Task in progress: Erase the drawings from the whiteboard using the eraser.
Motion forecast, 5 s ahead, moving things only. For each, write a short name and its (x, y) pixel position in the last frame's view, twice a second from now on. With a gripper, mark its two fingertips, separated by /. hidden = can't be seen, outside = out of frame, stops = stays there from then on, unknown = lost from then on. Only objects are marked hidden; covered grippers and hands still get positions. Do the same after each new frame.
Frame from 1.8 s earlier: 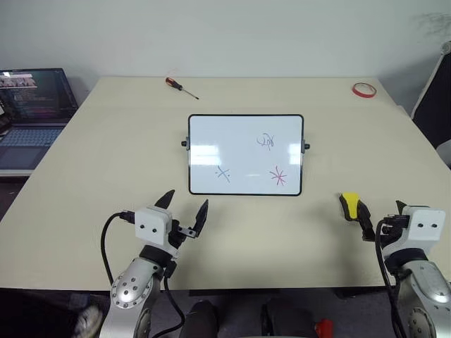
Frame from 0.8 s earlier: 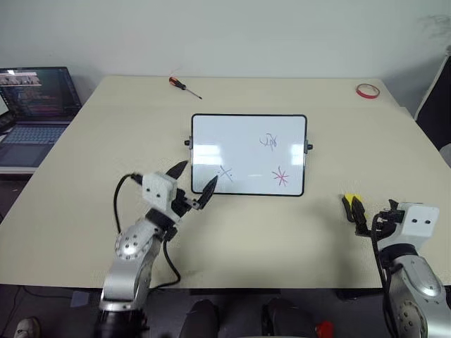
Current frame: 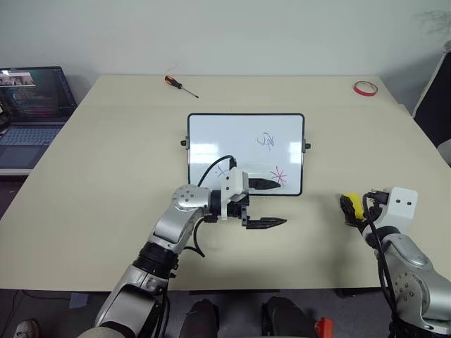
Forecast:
yellow and black eraser: (351, 206) (351, 206) (351, 206) (352, 206) (354, 196) (340, 154) (296, 132) (277, 131) (281, 131) (274, 140) (274, 144)
left gripper: (280, 185)/(287, 220) (276, 184)/(282, 219) (273, 185)/(279, 219) (273, 185)/(280, 219) (268, 177)/(277, 209) (241, 144)/(262, 169) (231, 151)/(253, 172) (232, 149)/(254, 170) (234, 146)/(257, 167) (234, 152)/(256, 174) (229, 164)/(251, 187)
right gripper: (342, 196)/(375, 195) (338, 199)/(370, 196) (336, 200)/(367, 197) (340, 198)/(365, 196) (344, 186)/(361, 187) (329, 145)/(349, 149) (285, 125)/(303, 127) (266, 127)/(284, 127) (271, 128)/(288, 127) (264, 139)/(281, 136) (263, 143)/(280, 140)

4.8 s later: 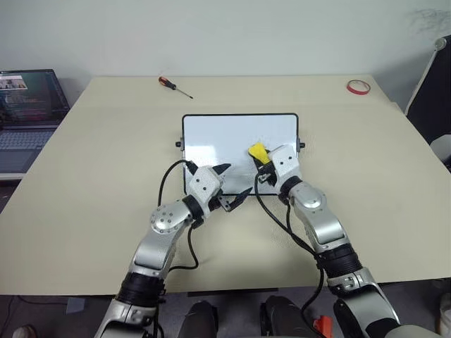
yellow and black eraser: (261, 154) (293, 130) (285, 143) (281, 145) (266, 148) (278, 146) (323, 211) (326, 196) (293, 177) (288, 179) (292, 181)
left gripper: (231, 164)/(252, 187) (227, 164)/(249, 186) (225, 163)/(247, 184) (224, 162)/(246, 183) (223, 163)/(246, 184) (217, 168)/(242, 189) (206, 177)/(231, 196) (214, 173)/(237, 195) (223, 175)/(245, 198) stops
right gripper: (250, 154)/(267, 149) (283, 127)/(300, 125) (275, 142)/(291, 139) (271, 145)/(288, 142) (256, 148)/(272, 143) (266, 144)/(284, 141) (309, 211)/(327, 204) (312, 194)/(331, 187) (282, 177)/(297, 169) (278, 180)/(292, 171) (282, 182)/(296, 173)

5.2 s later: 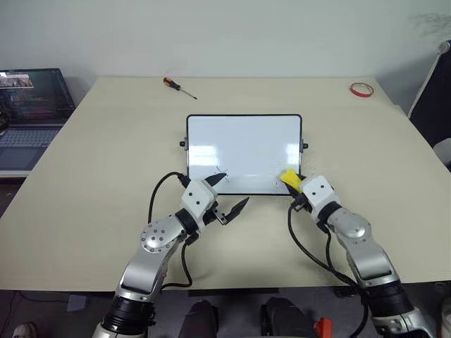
yellow and black eraser: (293, 182) (291, 186) (299, 193) (315, 199) (311, 201) (271, 171) (230, 168) (229, 173) (232, 160) (258, 179) (342, 177)
left gripper: (226, 173)/(249, 197) (224, 176)/(247, 199) (219, 180)/(242, 202) (211, 187)/(236, 207) (196, 189)/(223, 204) (180, 190)/(209, 200) (179, 192)/(208, 202) (176, 192)/(205, 202) (178, 190)/(208, 200) (197, 181)/(224, 197) (247, 166)/(265, 196)
right gripper: (284, 182)/(297, 174) (282, 188)/(294, 179) (289, 195)/(303, 186) (302, 198)/(320, 191) (298, 201)/(316, 194) (259, 172)/(275, 163) (220, 171)/(232, 160) (221, 177)/(232, 165) (225, 164)/(236, 153) (249, 182)/(260, 172) (328, 175)/(350, 173)

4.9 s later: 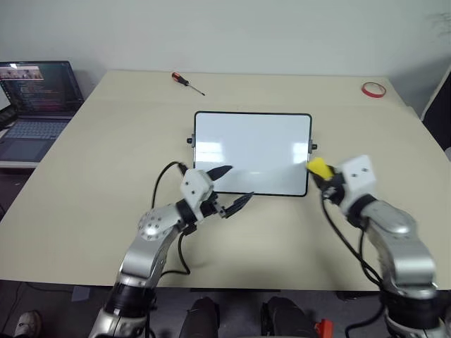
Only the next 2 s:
yellow and black eraser: (323, 171) (346, 186) (352, 198) (355, 204) (356, 205)
left gripper: (233, 167)/(254, 192) (260, 173)/(273, 204) (276, 182)/(283, 215) (281, 184)/(286, 218) (266, 173)/(277, 206)
right gripper: (309, 171)/(328, 165) (333, 183)/(353, 182) (339, 193)/(358, 192) (342, 197)/(366, 196) (347, 187)/(379, 183)

